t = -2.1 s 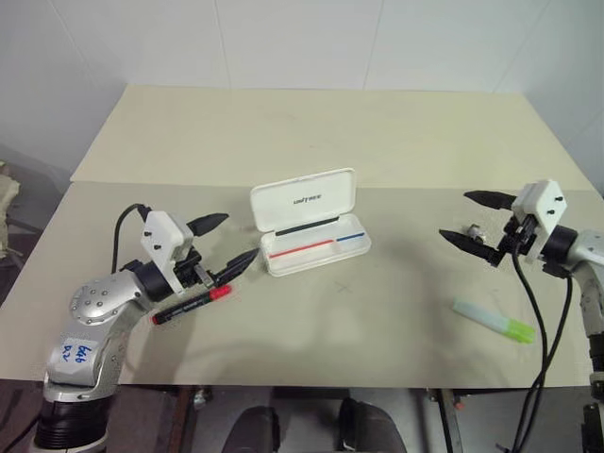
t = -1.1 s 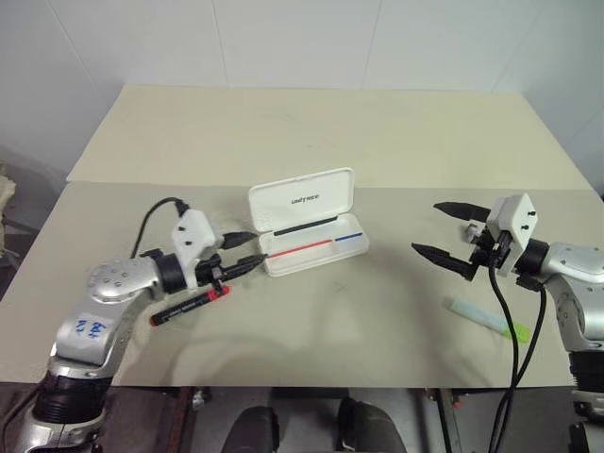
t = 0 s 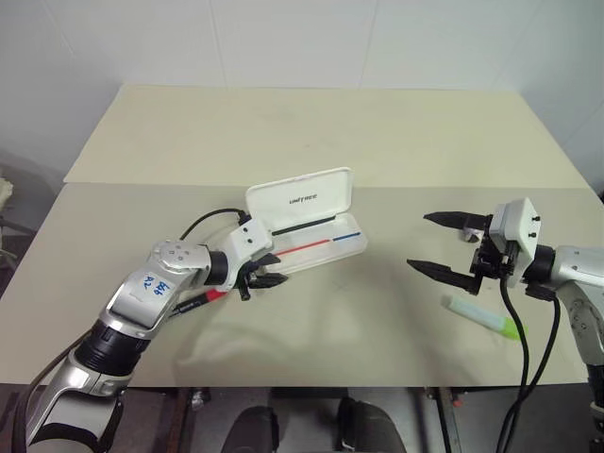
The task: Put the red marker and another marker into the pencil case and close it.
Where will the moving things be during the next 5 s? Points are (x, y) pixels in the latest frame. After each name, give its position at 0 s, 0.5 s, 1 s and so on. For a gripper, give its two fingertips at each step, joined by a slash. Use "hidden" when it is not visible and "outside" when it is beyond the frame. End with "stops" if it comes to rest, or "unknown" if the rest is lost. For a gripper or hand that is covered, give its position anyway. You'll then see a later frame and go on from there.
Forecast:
white pencil case: (306, 222) (303, 219) (309, 226) (317, 234) (321, 236) (325, 237) (337, 242) (353, 252) (354, 256) (351, 257) (347, 256)
black marker with red cap: (188, 306) (188, 306) (188, 306) (190, 305) (193, 304) (196, 303) (200, 301) (200, 301) hidden hidden hidden
green highlighter: (485, 318) (484, 317) (485, 317) (488, 319) (490, 320) (492, 320) (495, 322) (496, 323) (494, 322) (491, 319) (488, 317)
small gray and black eraser: (471, 232) (469, 232) (470, 232) (473, 233) (475, 234) (477, 235) (480, 236) (482, 237) (480, 236) (476, 235) (472, 233)
left gripper: (281, 260)/(289, 277) (286, 267)/(292, 283) (289, 272)/(292, 281) (300, 279)/(305, 304) (300, 282)/(304, 301) (300, 286)/(303, 297) (306, 289)/(308, 297) (314, 296)/(316, 305) (322, 295)/(322, 315) (331, 284)/(332, 321) (296, 258)/(309, 303)
right gripper: (423, 216)/(407, 260) (431, 221)/(420, 267) (430, 211)/(418, 258) (426, 207)/(415, 255) (424, 206)/(413, 254) (422, 205)/(411, 253) (422, 206)/(410, 254) (423, 209)/(411, 255) (421, 209)/(409, 255) (415, 208)/(404, 255) (402, 208)/(394, 255)

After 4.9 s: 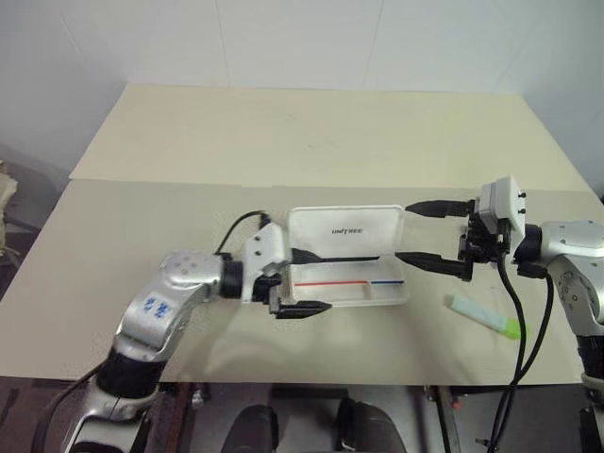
black marker with red cap: hidden (188, 305) (187, 306) (187, 307) (184, 298) (195, 293) (237, 267) (294, 257) (328, 258) (339, 264) (337, 266)
left gripper: (322, 259)/(332, 306) (193, 254)/(216, 293) (183, 274)/(205, 311) (176, 288)/(200, 321) (192, 290)/(198, 300) (205, 283)/(210, 293) (245, 259)/(250, 271) (301, 249)/(305, 263) (334, 250)/(339, 264) (347, 253)/(351, 272) (356, 242)/(364, 282)
right gripper: (405, 208)/(394, 254) (392, 210)/(392, 260) (388, 214)/(391, 264) (385, 219)/(391, 269) (392, 229)/(396, 277) (412, 238)/(412, 282) (418, 242)/(415, 285) (433, 245)/(428, 287) (438, 248)/(429, 291) (435, 249)/(425, 291) (431, 244)/(419, 284)

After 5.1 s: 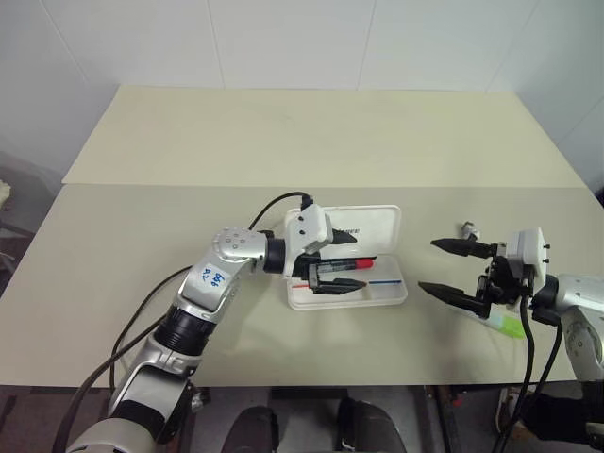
green highlighter: (488, 319) (488, 319) (487, 318) (483, 314) (487, 317) (486, 317) (464, 306) (396, 270) (331, 284) (330, 288) (328, 291)
small gray and black eraser: (471, 232) (471, 232) (470, 232) (465, 231) (470, 233) (468, 233) (458, 230) (459, 228) (466, 230) (464, 230) (461, 229)
left gripper: (358, 240)/(367, 284) (318, 246)/(328, 295) (309, 246)/(317, 299) (313, 242)/(317, 294) (296, 236)/(301, 290) (285, 235)/(290, 288) (278, 241)/(280, 295) (260, 248)/(266, 298) stops
right gripper: (430, 243)/(418, 282) (463, 223)/(436, 256) (506, 266)/(474, 293) (498, 281)/(476, 313) (488, 285)/(475, 319) (485, 300)/(475, 330) (464, 297)/(457, 314) (396, 261)/(392, 281) (330, 275)/(331, 296) (325, 269)/(329, 299) (320, 263)/(327, 302)

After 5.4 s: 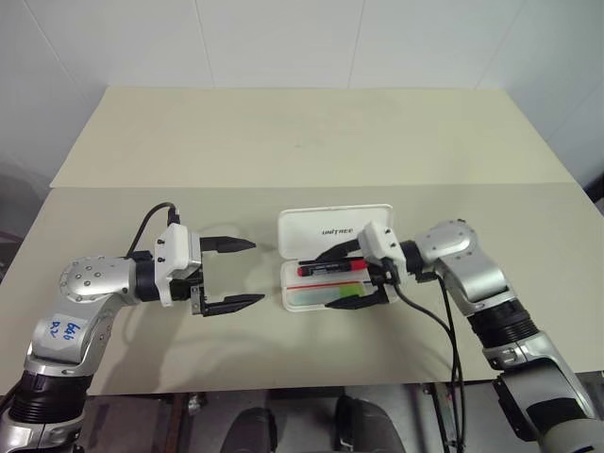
small gray and black eraser: (460, 228) hidden (460, 228) (458, 228) (457, 227) (455, 226) (446, 226) (416, 246) (386, 267) (371, 282) (380, 278)
left gripper: (257, 245)/(265, 295) (261, 243)/(272, 291) (276, 231)/(288, 277) (279, 230)/(292, 276) (281, 227)/(294, 274) (283, 225)/(295, 272) (283, 225)/(295, 272) (285, 226)/(297, 274) (286, 228)/(299, 277) (282, 228)/(296, 276) (281, 229)/(296, 276)
right gripper: (315, 259)/(325, 305) (391, 225)/(386, 265) (444, 218)/(417, 241) (449, 217)/(422, 232) (455, 218)/(430, 228) (457, 220)/(434, 225) (451, 221)/(441, 226) (418, 241)/(411, 249) (385, 261)/(382, 272) (368, 276)/(368, 288) (377, 273)/(377, 284)

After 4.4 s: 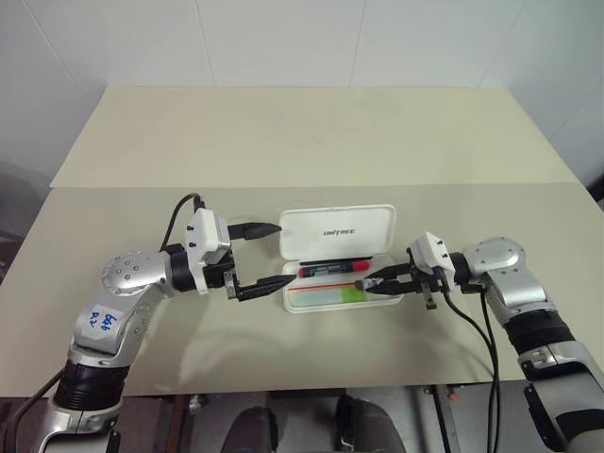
white pencil case: (340, 258) (340, 258) (340, 258) (340, 258) (340, 258) (343, 257) (343, 257) (343, 257) (345, 262) (349, 275) (349, 280)
small gray and black eraser: (369, 283) (380, 277) (380, 282) (381, 285) (382, 286) stops
left gripper: (282, 227)/(296, 276) (281, 229)/(296, 277) (281, 227)/(296, 276) (278, 226)/(294, 273) (277, 225)/(293, 272) (253, 233)/(268, 277) (249, 236)/(255, 251) (264, 219)/(266, 223) (288, 216)/(289, 220) (313, 244)/(314, 248) (325, 268)/(326, 272)
right gripper: (366, 277)/(366, 289) (377, 272)/(377, 283) (377, 277)/(377, 288) (374, 269)/(380, 304) (373, 240)/(379, 284) (423, 220)/(421, 262) (430, 218)/(426, 261) (433, 219)/(426, 262) (434, 224)/(426, 266) (431, 226)/(424, 268) (427, 233)/(427, 279)

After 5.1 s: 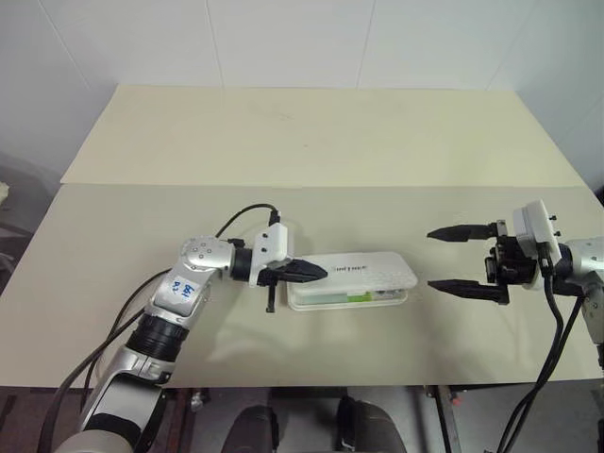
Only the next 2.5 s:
left gripper: (327, 272)/(327, 276) (333, 281)/(333, 285) (336, 283)/(336, 288) (306, 249)/(307, 253) (261, 268)/(261, 272) (258, 252)/(270, 288)
right gripper: (427, 235)/(428, 282) (428, 244)/(422, 288) (414, 245)/(406, 289) (423, 240)/(412, 279) (468, 233)/(452, 272) (485, 232)/(468, 269)

